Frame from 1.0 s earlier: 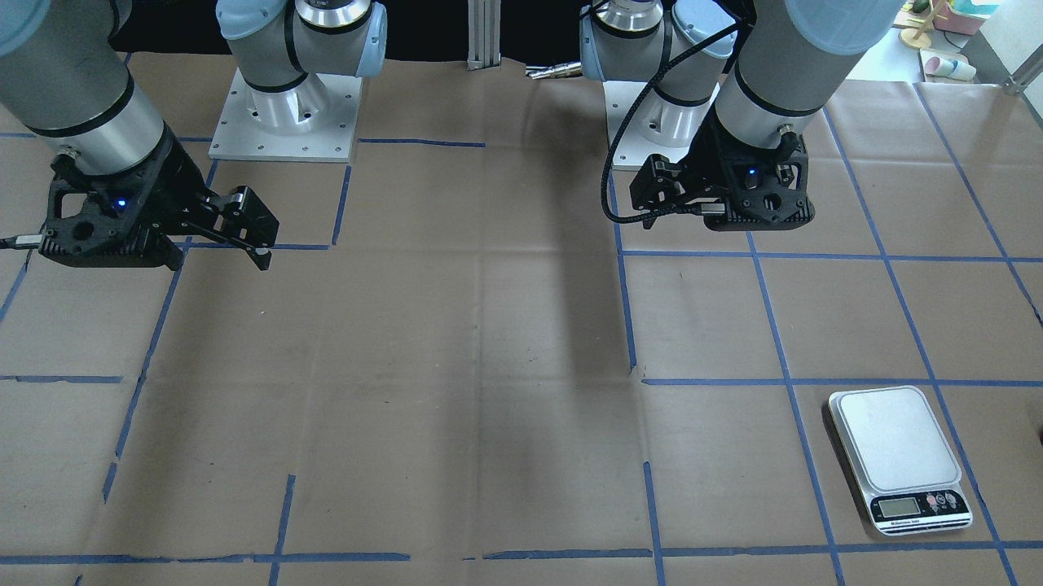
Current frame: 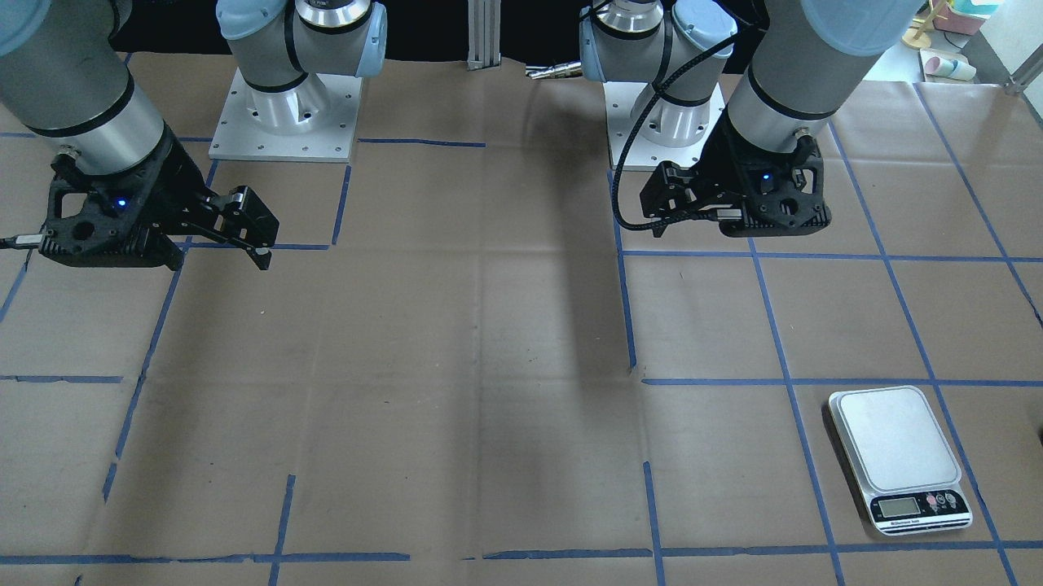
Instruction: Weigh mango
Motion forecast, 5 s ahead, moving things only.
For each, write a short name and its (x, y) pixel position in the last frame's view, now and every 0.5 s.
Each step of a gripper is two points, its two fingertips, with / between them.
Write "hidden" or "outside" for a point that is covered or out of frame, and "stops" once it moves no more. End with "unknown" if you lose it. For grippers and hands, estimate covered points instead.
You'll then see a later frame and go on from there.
robot's left gripper: (733, 231)/(660, 233) (853, 258)/(783, 265) (1015, 315)/(948, 320) outside outside outside outside outside outside outside (1029, 427)/(987, 426)

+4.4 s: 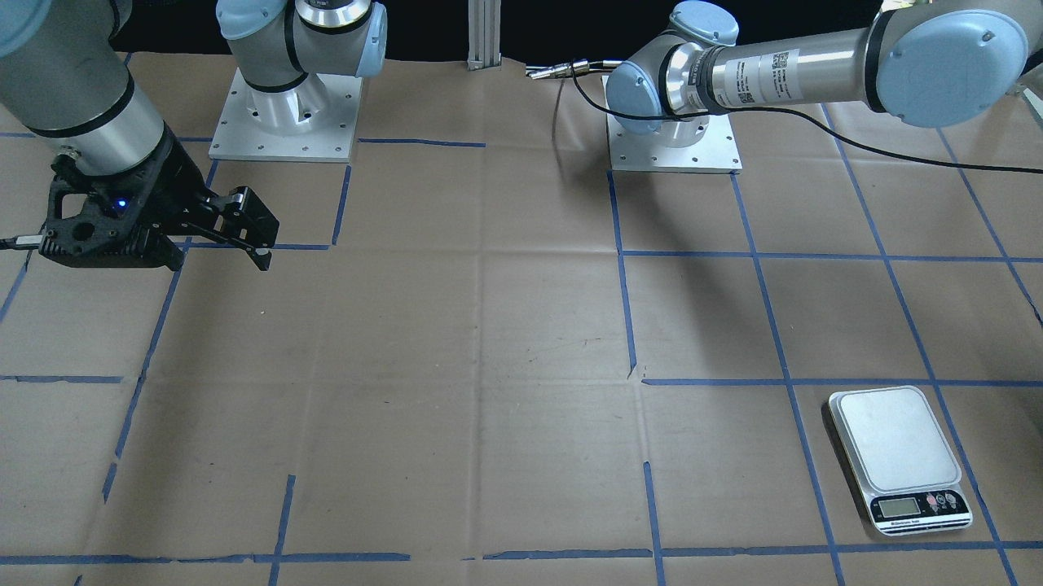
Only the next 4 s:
robot's left gripper: outside outside/(1013, 431) (936, 419)/(896, 422) (916, 422)/(877, 425) (929, 422)/(875, 426) (959, 395)/(897, 399) (888, 319)/(822, 327) (768, 248)/(698, 258) (729, 239)/(658, 247)

